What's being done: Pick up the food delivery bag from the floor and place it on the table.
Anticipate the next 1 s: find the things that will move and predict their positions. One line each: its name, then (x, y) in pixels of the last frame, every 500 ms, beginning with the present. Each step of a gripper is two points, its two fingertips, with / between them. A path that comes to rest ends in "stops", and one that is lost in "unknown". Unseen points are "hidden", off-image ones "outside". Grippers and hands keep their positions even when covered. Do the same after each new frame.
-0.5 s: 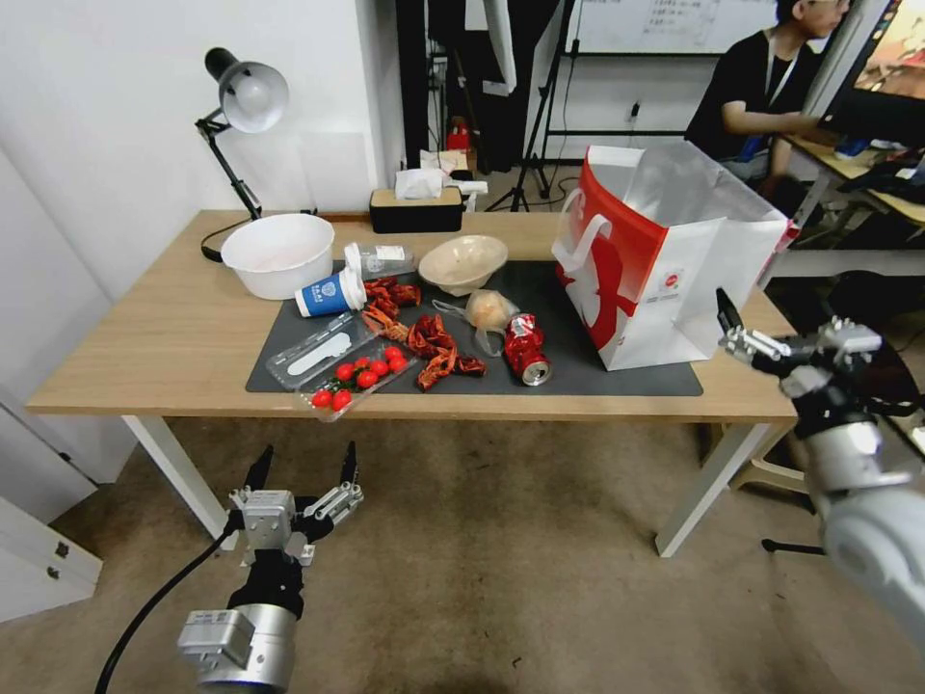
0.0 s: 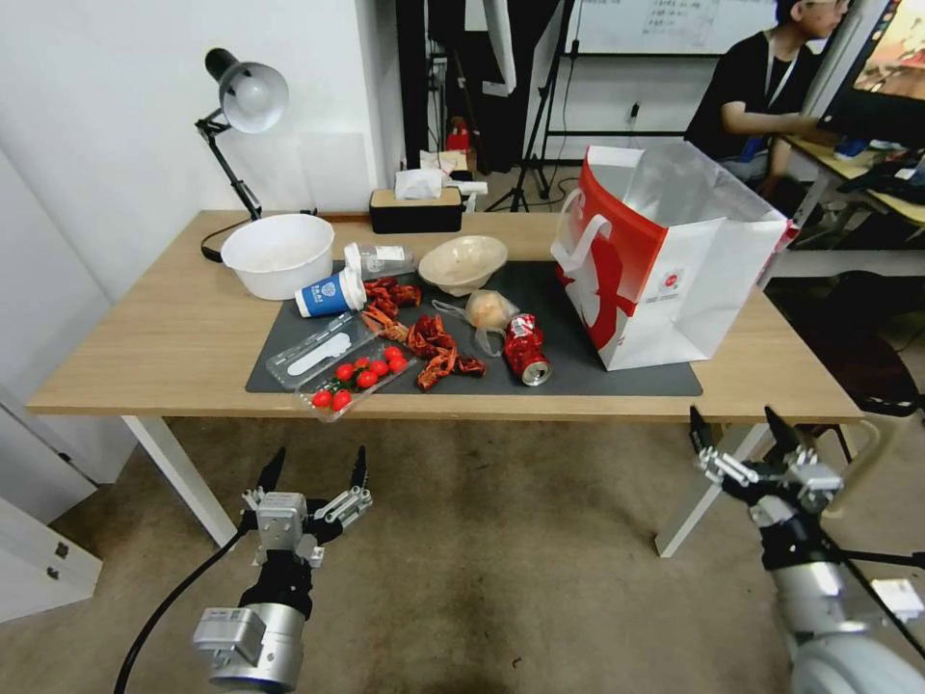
robot's right gripper: (777, 382)/(703, 383) (754, 433)/(685, 433) (752, 428)/(684, 428)

